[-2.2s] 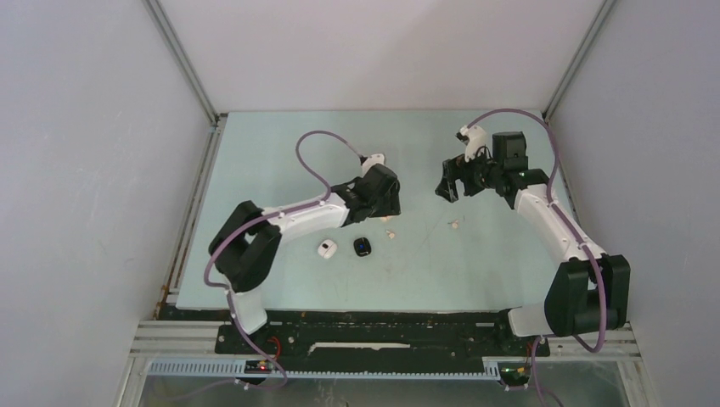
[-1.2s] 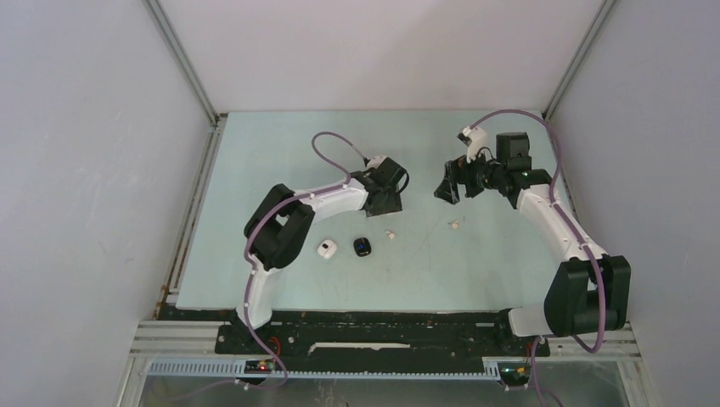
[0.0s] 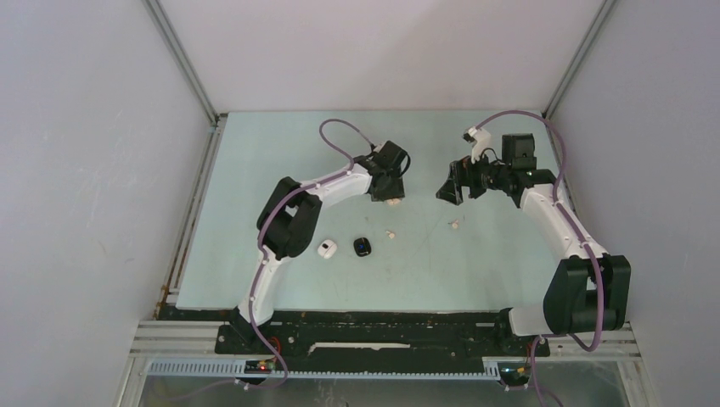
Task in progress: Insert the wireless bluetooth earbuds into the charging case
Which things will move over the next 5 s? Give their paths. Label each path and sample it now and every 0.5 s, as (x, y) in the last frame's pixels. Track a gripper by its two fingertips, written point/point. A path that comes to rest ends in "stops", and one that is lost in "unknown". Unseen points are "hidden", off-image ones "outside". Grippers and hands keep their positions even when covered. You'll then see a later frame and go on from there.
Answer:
peach charging case: (393, 200) (399, 209) hidden hidden hidden (443, 233) (448, 241) (448, 241) (447, 242) hidden hidden
robot's left gripper: (387, 199)/(400, 198) (406, 227)/(417, 233) (411, 234)/(419, 245) (417, 232)/(424, 244) (415, 231)/(422, 243) (417, 229)/(420, 236) (398, 221)/(413, 233) (371, 224)/(396, 233) (365, 228)/(389, 237) stops
robot's right gripper: (438, 194)/(456, 182) (442, 194)/(461, 184) (455, 201)/(467, 203) (426, 216)/(434, 216) (422, 230)/(426, 229) (422, 234)/(425, 234) (452, 221)/(458, 218) (467, 227)/(473, 210) (455, 234)/(453, 211) (446, 249)/(439, 222) (436, 253)/(430, 231)

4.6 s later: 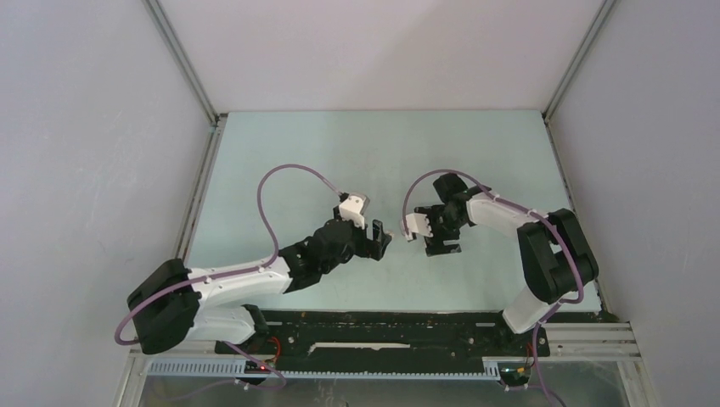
robot's left gripper: (366, 227)/(390, 236) (363, 229)/(387, 238) (372, 233)/(394, 240) (409, 233)/(421, 238) (415, 235)/(423, 237) (420, 233)/(422, 233) (402, 254)/(404, 257) (406, 258)/(407, 262) (406, 258)/(407, 261) (408, 258)/(411, 268) (412, 259)/(414, 269)
robot's right gripper: (440, 252)/(432, 225) (436, 253)/(431, 234) (436, 244)/(436, 230) (428, 251)/(427, 236) (423, 247)/(422, 231) (420, 244)/(420, 225) (430, 234)/(434, 211) (420, 260)/(418, 241) (414, 266)/(412, 256) stops

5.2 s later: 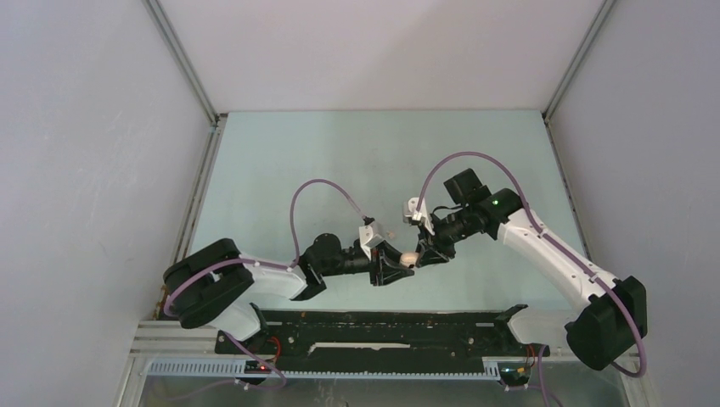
robot's right gripper: (416, 263)/(415, 257) (416, 263)/(415, 257) (415, 254)/(414, 244) (418, 236)/(416, 225) (422, 266)/(419, 244) (420, 265)/(419, 245) (419, 255)/(417, 240) (425, 250)/(423, 233) (440, 222)/(452, 203) (483, 198)/(507, 195) (442, 224)/(449, 216)

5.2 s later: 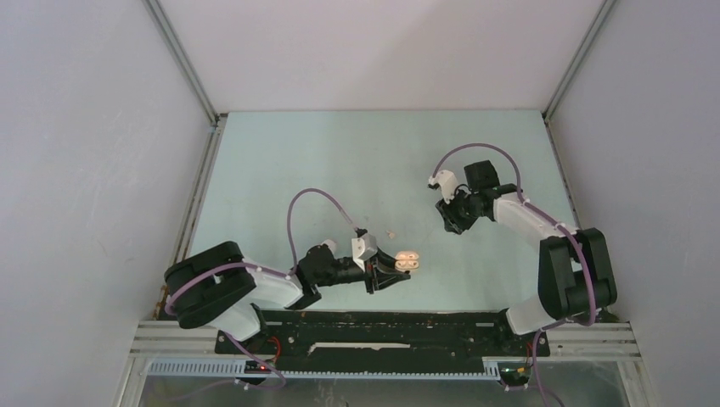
peach charging case: (406, 261) (403, 260) (402, 260) (402, 260) (402, 260) (402, 261) (402, 261) (403, 262) (404, 261) (408, 257) (410, 240)
robot's left gripper: (409, 268)/(410, 274) (405, 266)/(406, 272) (405, 267)/(406, 272) (404, 268)/(406, 273) (404, 268)/(406, 273) (404, 269)/(405, 274) (404, 269)/(405, 275) (405, 269)/(406, 274) (407, 268)/(408, 273) (408, 268)/(409, 273) (413, 243)/(416, 248)
robot's right gripper: (446, 228)/(451, 222) (436, 216)/(441, 209) (454, 213)/(460, 206) (458, 220)/(464, 213) (458, 226)/(463, 219) (457, 223)/(463, 216) (447, 229)/(452, 222) (449, 233)/(453, 226) (451, 230)/(452, 227) (451, 197)/(453, 195) (453, 189)/(455, 187)

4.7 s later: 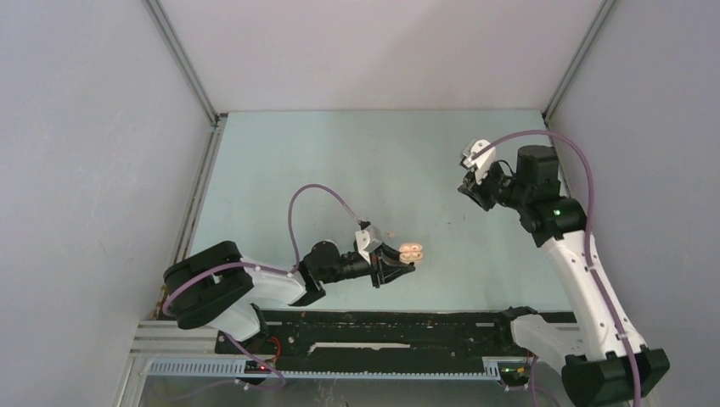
peach charging case: (411, 253) (409, 227) (408, 216) stops
peach earbud: hidden (440, 206) (437, 204) (431, 203) (423, 208) (421, 209) (421, 210) (421, 210) (420, 210) stops
robot's left gripper: (413, 261)/(415, 266) (412, 234)/(415, 239) (409, 217)/(413, 222) (413, 219)/(417, 224) stops
robot's right gripper: (460, 186)/(461, 184) (441, 200)/(443, 197) (431, 206)/(433, 203) (428, 203)/(430, 201) (420, 207)/(422, 204) (419, 210)/(420, 207) (418, 211)/(420, 208) (418, 211)/(419, 208) (418, 211)/(419, 208) (414, 215)/(420, 206) (408, 229)/(424, 201)

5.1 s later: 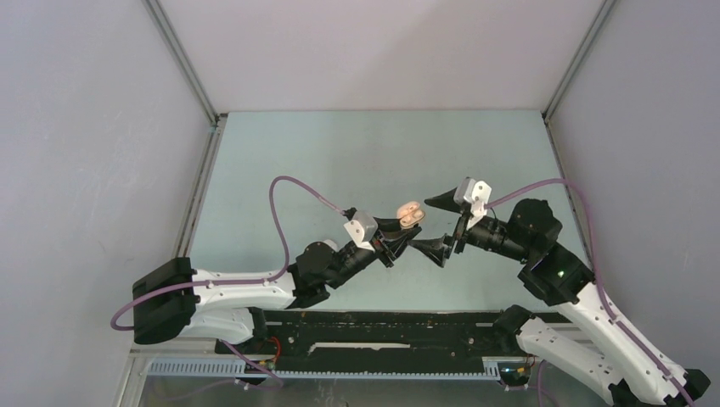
peach charging case: (409, 214) (408, 223) (412, 230) (400, 228) (382, 227) (359, 229) (358, 232) (361, 233) stops
peach earbud: (415, 214) (414, 223) (417, 230) (406, 228) (388, 227) (364, 229) (364, 232) (366, 233) stops
robot's left gripper: (416, 221)/(420, 226) (414, 230)/(417, 235) (418, 237)/(421, 243) (415, 235)/(419, 241) (384, 236)/(388, 240) (364, 236)/(368, 239) (363, 240)/(367, 243) stops
robot's right gripper: (408, 238)/(424, 201) (427, 221)/(442, 183) (424, 231)/(436, 200) (427, 225)/(441, 197) (426, 213)/(433, 207) (396, 238)/(411, 225) (383, 232)/(398, 220) (389, 233)/(401, 223) (394, 232)/(402, 225) stops

